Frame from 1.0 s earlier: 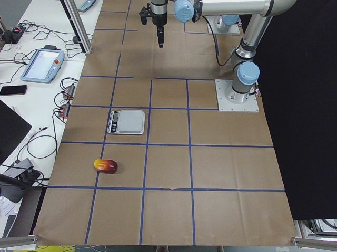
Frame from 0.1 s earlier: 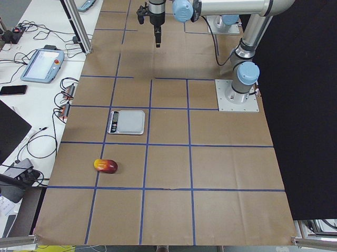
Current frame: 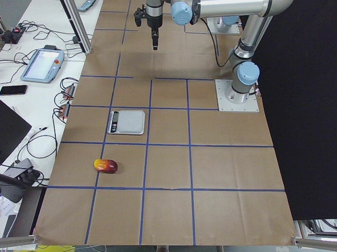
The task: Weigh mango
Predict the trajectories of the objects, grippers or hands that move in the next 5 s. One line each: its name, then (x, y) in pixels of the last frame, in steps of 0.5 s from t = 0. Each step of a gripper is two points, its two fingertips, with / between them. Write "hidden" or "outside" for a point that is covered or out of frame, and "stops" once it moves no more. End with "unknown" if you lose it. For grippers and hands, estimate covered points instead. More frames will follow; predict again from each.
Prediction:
red and yellow mango: (106, 166) (106, 166) (106, 166) (106, 166) (106, 166) (105, 165) (105, 164) (111, 149) (118, 132) (125, 115) (126, 115)
black robot gripper: (155, 50)/(155, 44) (139, 83)/(139, 76) (110, 131)/(112, 122) (105, 153)/(106, 142) (100, 174)/(102, 162) (101, 175)/(103, 164) (103, 175)/(104, 164) (109, 159)/(111, 149) (117, 141)/(118, 132) (125, 123)/(125, 115) (131, 108)/(131, 100)

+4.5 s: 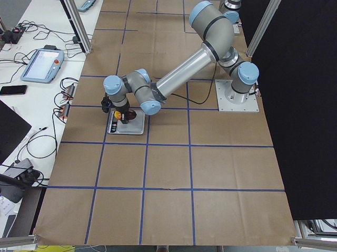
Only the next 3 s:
black robot gripper: (125, 123)/(125, 114) (131, 108)/(131, 100) (137, 93)/(137, 86) (146, 72)/(146, 65) (157, 49)/(157, 43) (158, 47)/(158, 40) (158, 46)/(158, 40)

